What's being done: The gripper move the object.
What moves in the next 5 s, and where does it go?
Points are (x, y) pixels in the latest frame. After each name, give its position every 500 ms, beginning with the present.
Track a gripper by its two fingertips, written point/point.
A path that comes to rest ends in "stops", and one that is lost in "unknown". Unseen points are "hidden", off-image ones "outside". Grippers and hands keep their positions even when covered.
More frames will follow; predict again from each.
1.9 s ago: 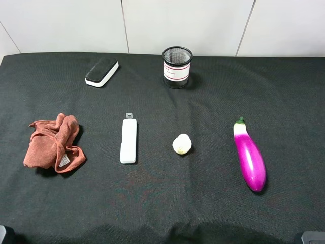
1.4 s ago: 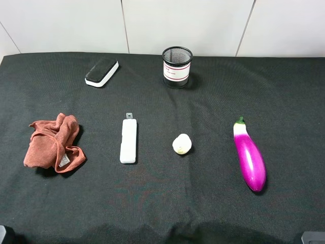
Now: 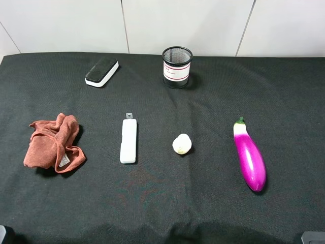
black robot gripper: outside (309, 109)/(324, 96) (291, 114)/(314, 96) (262, 113)/(288, 92) (219, 107)/(249, 84) (188, 117)/(221, 91) (169, 131)/(203, 104) (164, 137)/(198, 110) (168, 143)/(201, 118) (166, 150)/(199, 125) (167, 156)/(199, 131)

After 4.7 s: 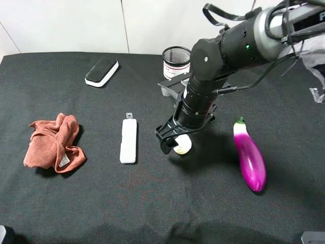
white garlic bulb: (182, 144) (182, 144) (182, 144) (184, 146) (184, 143) (184, 131) (190, 114) (207, 100) (222, 81) (226, 64) (222, 63)
black robot gripper: (166, 153)/(199, 128) (168, 158)/(199, 133) (174, 155)/(191, 139) (176, 155)/(192, 140) (176, 152)/(192, 137) (175, 139)/(192, 125) (181, 122)/(198, 108) (197, 106)/(215, 94) (212, 87)/(231, 77) (216, 70)/(235, 61) (213, 68)/(230, 60)

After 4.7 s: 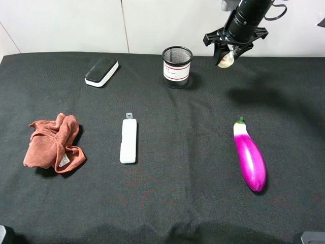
white garlic bulb: (225, 59) (220, 64) (214, 69) (211, 75) stops
black robot gripper: (216, 65)/(234, 57) (211, 69)/(228, 62) (207, 73)/(222, 67) (203, 79)/(218, 72) (203, 79)/(219, 73) (197, 78)/(223, 75) (199, 77)/(224, 74) (203, 74)/(230, 71) (212, 66)/(243, 62) (223, 37)/(260, 33) (255, 30)/(301, 22)

